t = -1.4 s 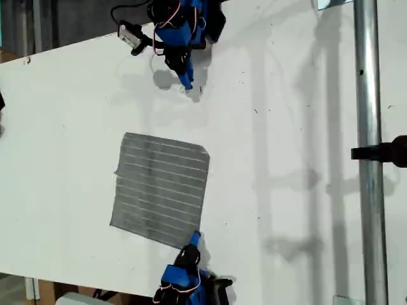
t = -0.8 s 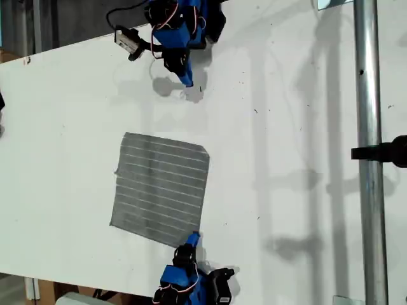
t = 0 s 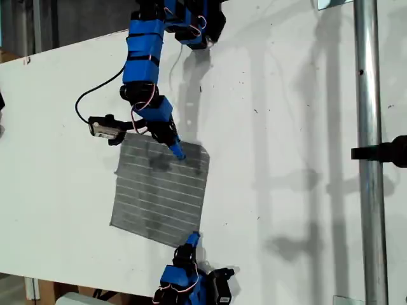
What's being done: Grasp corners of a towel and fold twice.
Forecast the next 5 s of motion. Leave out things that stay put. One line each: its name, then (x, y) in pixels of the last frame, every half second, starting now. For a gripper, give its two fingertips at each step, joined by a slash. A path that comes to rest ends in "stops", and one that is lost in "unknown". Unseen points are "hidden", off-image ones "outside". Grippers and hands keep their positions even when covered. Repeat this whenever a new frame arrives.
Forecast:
gray striped towel: (160, 189) (160, 189) (160, 189) (159, 188) (159, 188) (159, 188) (159, 188) (159, 188) (162, 189) (169, 184) (167, 177)
robot's left gripper: (197, 233)/(197, 233) (197, 233)/(197, 233) (197, 233)/(197, 233) (197, 233)/(197, 233) (184, 234)/(184, 234) (173, 243)/(179, 226) (185, 242)/(188, 224) (190, 243)/(192, 225) (189, 241)/(190, 241) (201, 236)/(201, 235) (164, 221)/(164, 221)
robot's right gripper: (177, 145)/(175, 134) (188, 147)/(181, 128) (197, 151)/(190, 135) (194, 152)/(194, 151) (197, 153)/(197, 153) (198, 154)/(198, 154) (199, 154)/(199, 154) (199, 154)/(199, 154) (201, 153)/(201, 153) (219, 150)/(218, 150) (172, 137)/(172, 137)

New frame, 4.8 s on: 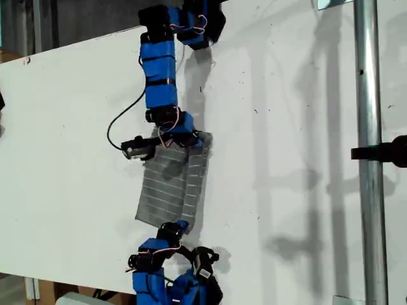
gray striped towel: (173, 178) (158, 175) (145, 172) (147, 172) (149, 172) (153, 170) (160, 158) (168, 147) (172, 141) (173, 143) (173, 144)
robot's left gripper: (187, 227)/(187, 227) (135, 212)/(135, 212) (126, 207)/(126, 207) (145, 211)/(146, 209) (137, 231)/(138, 215) (155, 236)/(156, 224) (158, 239)/(158, 229) (161, 240)/(162, 230) (163, 240)/(163, 231) (164, 239)/(164, 230) (177, 231)/(177, 231)
robot's right gripper: (198, 143)/(198, 143) (144, 132)/(144, 131) (140, 133)/(140, 133) (163, 137)/(163, 137) (153, 111)/(153, 91) (162, 117)/(167, 97) (156, 136)/(157, 134) (169, 80)/(169, 80) (161, 141)/(161, 140) (128, 147)/(130, 141) (162, 90)/(162, 90)

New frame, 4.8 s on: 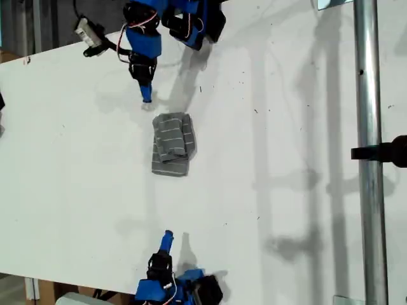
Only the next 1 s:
robot's left gripper: (169, 234)/(169, 231) (189, 226)/(189, 225) (192, 233)/(193, 232)
robot's right gripper: (144, 101)/(145, 100) (182, 82)/(182, 81) (187, 80)/(188, 77)

